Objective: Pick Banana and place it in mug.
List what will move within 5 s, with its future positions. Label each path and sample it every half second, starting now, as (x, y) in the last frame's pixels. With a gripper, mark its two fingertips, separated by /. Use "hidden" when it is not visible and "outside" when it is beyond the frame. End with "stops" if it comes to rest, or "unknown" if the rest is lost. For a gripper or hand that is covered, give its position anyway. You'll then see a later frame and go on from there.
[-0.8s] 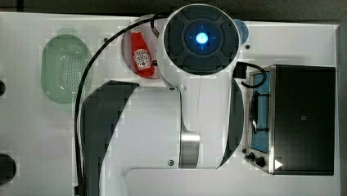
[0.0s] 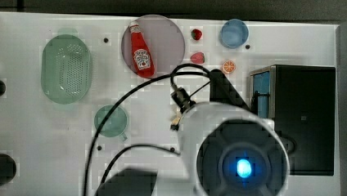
yellow peeled banana: (183, 116) hidden (183, 116) (183, 116) hidden hidden hidden hidden (119, 124) (106, 126) (116, 126)
gripper: (208, 135)/(184, 103) (200, 126)/(182, 106) (197, 133)/(177, 121) (192, 115)/(173, 105) (186, 118)/(177, 113) (187, 126)/(177, 121) (195, 106)/(183, 100) (158, 116)/(144, 113) (112, 129)/(100, 127) (95, 124)/(83, 121) (114, 130)/(101, 124)

